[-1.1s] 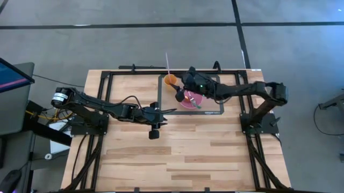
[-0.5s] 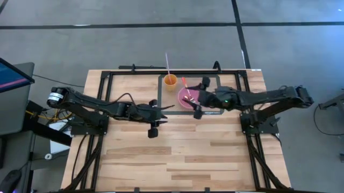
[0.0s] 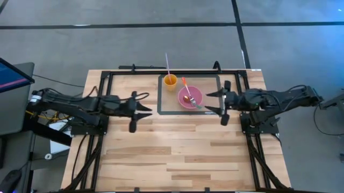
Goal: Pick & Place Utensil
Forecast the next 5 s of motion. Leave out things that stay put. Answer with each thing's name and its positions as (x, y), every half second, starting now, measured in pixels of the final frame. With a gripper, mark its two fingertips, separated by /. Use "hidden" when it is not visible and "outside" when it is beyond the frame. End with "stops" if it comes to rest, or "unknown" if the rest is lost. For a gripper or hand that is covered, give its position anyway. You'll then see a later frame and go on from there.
robot's left gripper: (153, 110)/(153, 114) (139, 109)/(139, 113) (135, 110)/(135, 113) (135, 111)/(135, 114) (136, 112)/(136, 115) (134, 110)/(134, 113) (136, 109)/(136, 112) (137, 112)/(137, 115) (138, 113)/(138, 116) (139, 115)/(139, 118) (139, 116)/(139, 119)
robot's right gripper: (205, 106)/(207, 95) (211, 111)/(212, 101) (214, 113)/(214, 104) stops

